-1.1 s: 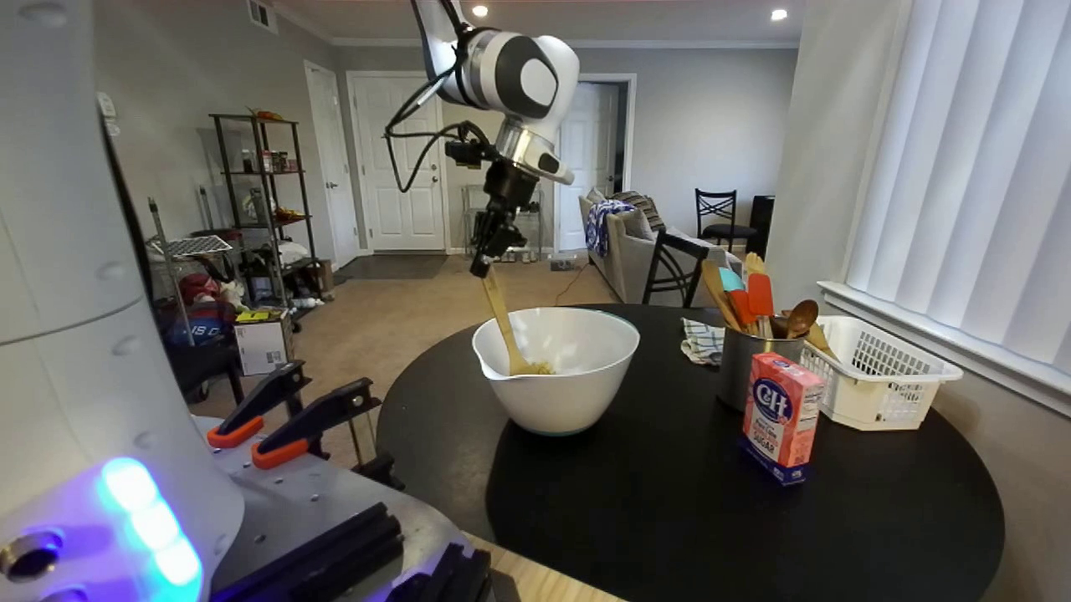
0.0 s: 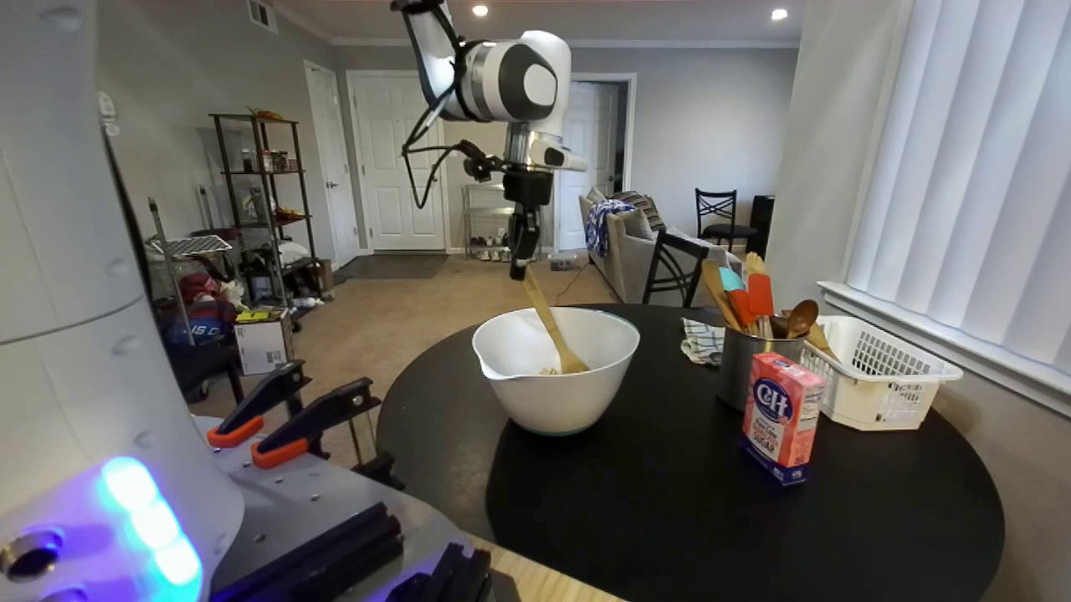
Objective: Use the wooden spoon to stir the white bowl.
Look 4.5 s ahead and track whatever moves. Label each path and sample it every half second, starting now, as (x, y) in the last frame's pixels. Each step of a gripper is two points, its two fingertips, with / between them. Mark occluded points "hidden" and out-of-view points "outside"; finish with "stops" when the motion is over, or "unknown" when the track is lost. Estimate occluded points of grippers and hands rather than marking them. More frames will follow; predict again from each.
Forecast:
wooden spoon: (552, 328) (546, 332) (517, 330) (505, 324) (513, 320) (538, 323) (552, 324) (549, 324) (520, 324) (499, 323)
gripper: (517, 280)/(516, 279) (518, 285)/(516, 284) (486, 277)/(485, 277) (470, 265)/(470, 264) (483, 259)/(482, 257) (504, 267)/(503, 265) (517, 276)/(517, 275) (515, 277)/(514, 276) (488, 271)/(488, 271) (464, 264)/(464, 263)

